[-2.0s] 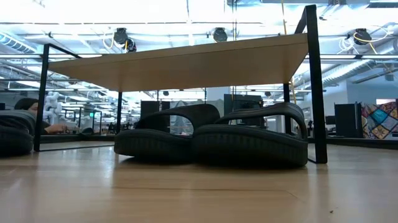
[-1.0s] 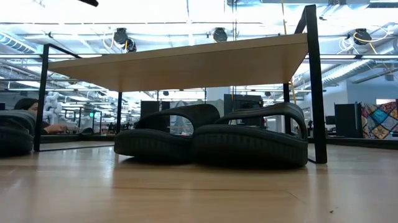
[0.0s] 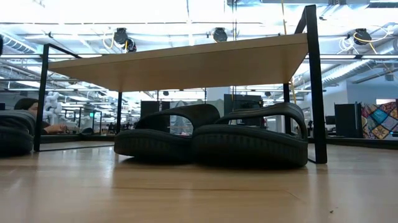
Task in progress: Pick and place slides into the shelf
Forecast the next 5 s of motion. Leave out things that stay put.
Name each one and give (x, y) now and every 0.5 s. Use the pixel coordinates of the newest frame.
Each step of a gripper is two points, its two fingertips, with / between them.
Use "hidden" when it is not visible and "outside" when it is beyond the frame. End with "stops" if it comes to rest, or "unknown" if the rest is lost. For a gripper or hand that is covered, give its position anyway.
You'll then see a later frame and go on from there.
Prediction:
wooden shelf with black metal frame: (185, 76) (185, 76) (185, 76) (189, 75) (195, 75) (207, 74) (215, 72) (218, 72) stops
robot's left gripper: outside (83, 19)/(83, 19) (87, 53)/(87, 53) (83, 81)/(83, 81) (85, 85)/(85, 85) (88, 80)/(88, 80) (86, 77)/(86, 77) (81, 76)/(81, 76) (78, 81)/(78, 81) (62, 74)/(62, 74) (85, 26)/(85, 26)

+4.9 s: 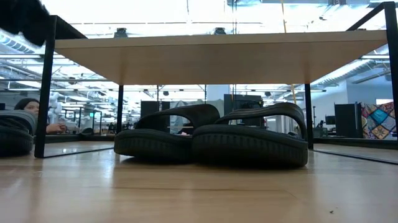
black slide sandal: hidden hidden (221, 5) (253, 12) (277, 15) (290, 15) (293, 15) stops
robot's left gripper: (82, 37)/(82, 37) outside outside outside outside outside outside outside outside outside outside
robot's right gripper: outside outside outside outside (287, 25)/(285, 24) (315, 25)/(294, 22) outside outside outside outside outside

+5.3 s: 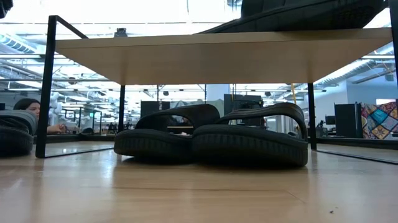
robot's left gripper: outside outside outside outside outside outside outside outside (253, 19)/outside (267, 13)/outside (270, 29)/outside

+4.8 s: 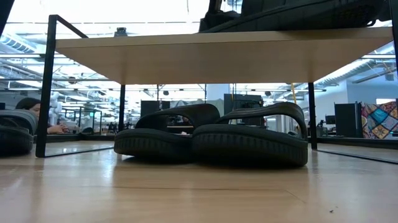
black slide sandal: (294, 14) (294, 14) (286, 11) (219, 2) (208, 1) (230, 3) (241, 7) (247, 10) (248, 13) (249, 15) (251, 17)
robot's left gripper: (267, 22)/outside (277, 27)/outside outside outside outside outside outside (225, 3)/(225, 2) (240, 28)/(235, 16) (245, 31)/(233, 6) (222, 8)/outside

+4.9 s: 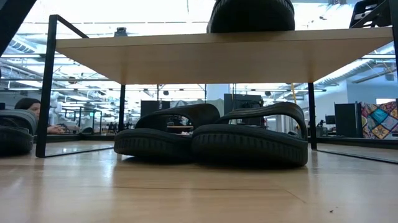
wooden shelf with black metal frame: (223, 71) (223, 71) (223, 71) (223, 71) (223, 71) (223, 71) (223, 71) (223, 71) (221, 71) (217, 73) (212, 74)
black slide sandal: (251, 17) (251, 17) (257, 16) (264, 16) (286, 16) (290, 15) (290, 15) (290, 15) (289, 17) (286, 19) (283, 22)
robot's left gripper: (233, 6)/outside (203, 32)/(202, 32) (205, 42)/(205, 42) (218, 45)/(218, 45) (238, 33)/(238, 33) (200, 27)/(200, 27) outside outside outside outside (116, 5)/(116, 5)
robot's right gripper: outside outside outside outside outside outside outside outside outside (374, 31)/(374, 31) (364, 30)/(364, 30)

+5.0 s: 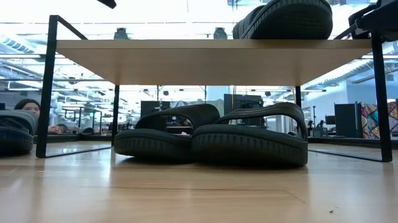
robot's left gripper: (116, 5)/(116, 5) (114, 2)/(114, 1) outside outside (115, 9)/(115, 9) (90, 34)/(90, 34) (49, 64)/(49, 64) (43, 72)/(43, 72) (48, 81)/(49, 76) (36, 95)/(37, 83) (16, 112)/(18, 99)
robot's right gripper: (364, 30)/(364, 30) outside outside outside outside outside outside outside (349, 3)/(349, 3) stops

